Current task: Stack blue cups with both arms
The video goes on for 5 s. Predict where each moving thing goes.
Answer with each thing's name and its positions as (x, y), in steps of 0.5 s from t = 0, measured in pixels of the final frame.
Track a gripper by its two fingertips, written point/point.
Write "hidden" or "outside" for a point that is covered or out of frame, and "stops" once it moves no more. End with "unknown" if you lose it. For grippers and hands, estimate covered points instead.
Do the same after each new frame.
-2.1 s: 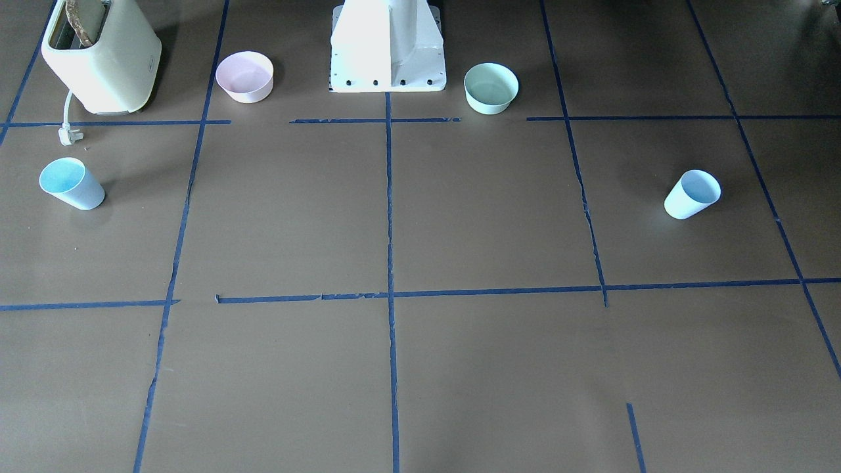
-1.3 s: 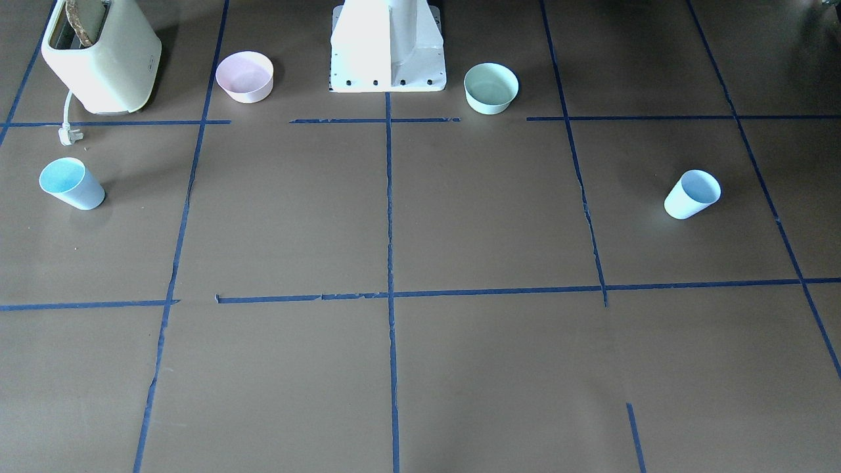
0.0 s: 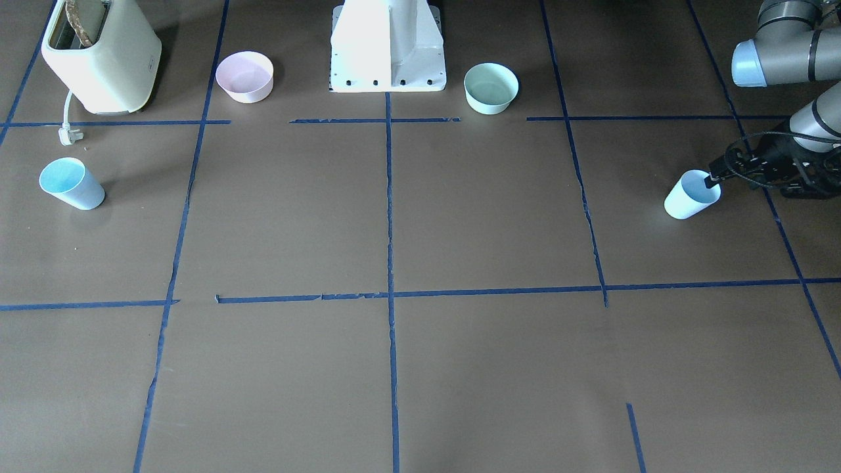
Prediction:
pale blue cup: (692, 194) (692, 194) (658, 199) (600, 205) (530, 202) (457, 197) (389, 193) stops
robot's left gripper: (747, 187)/(707, 185) (735, 187)/(696, 186) (716, 192)/(692, 192) (626, 208)/(625, 208) (452, 189)/(451, 189) (414, 193)/(412, 193) (407, 192)/(405, 192) (406, 192)/(381, 192) (450, 195)/(402, 192) (467, 196)/(418, 193) (468, 196)/(420, 194)
robot's right gripper: outside outside outside outside outside outside outside outside (20, 175)/outside (48, 179)/outside (53, 177)/(4, 182)

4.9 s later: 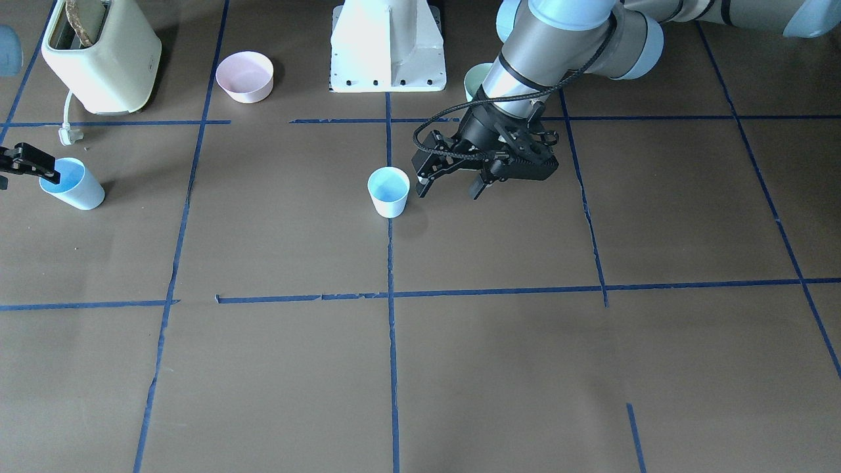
light blue cup: (72, 184) (72, 184) (94, 182) (132, 179) (170, 175) (258, 167) (361, 162) (383, 169) (389, 176) (387, 182) (386, 185)
robot's left gripper: (468, 197)/(420, 194) (468, 196)/(420, 193) (469, 195)/(420, 193) (470, 194)/(421, 190) (476, 194)/(427, 191) (494, 202)/(446, 200) (523, 215)/(475, 214) (526, 216)/(478, 215) (525, 216)/(478, 215) (528, 216)/(480, 216) (630, 231)/(581, 227)
robot's right gripper: (53, 177)/(4, 183) (59, 173)/(12, 178) (68, 174)/(26, 178) (59, 180)/(54, 180) (105, 180)/(103, 180) (247, 164)/(245, 164) (357, 165)/(355, 166) (371, 172)/(369, 172) (374, 170)/(365, 171) (386, 164)/(347, 168) (270, 190)/(215, 197)

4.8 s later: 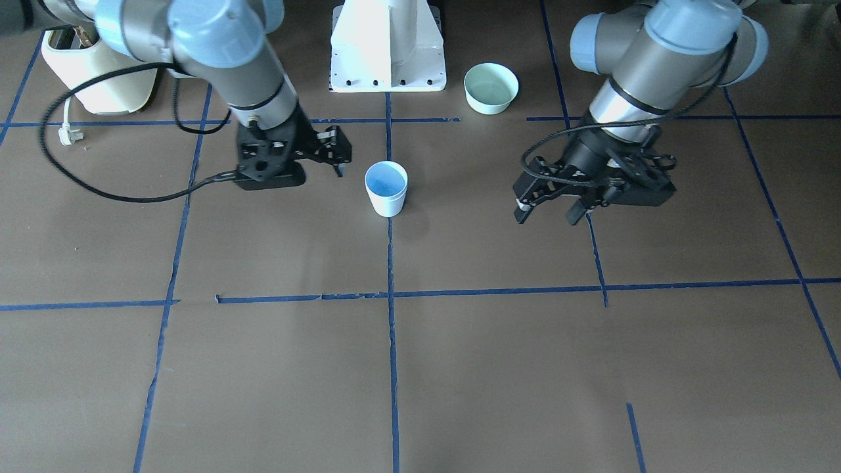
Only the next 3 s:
robot's left gripper: (566, 222)/(519, 220) (763, 243)/(711, 233) outside outside outside outside outside
robot's right gripper: (337, 173)/(285, 178) (144, 210)/(84, 218) outside outside outside stops

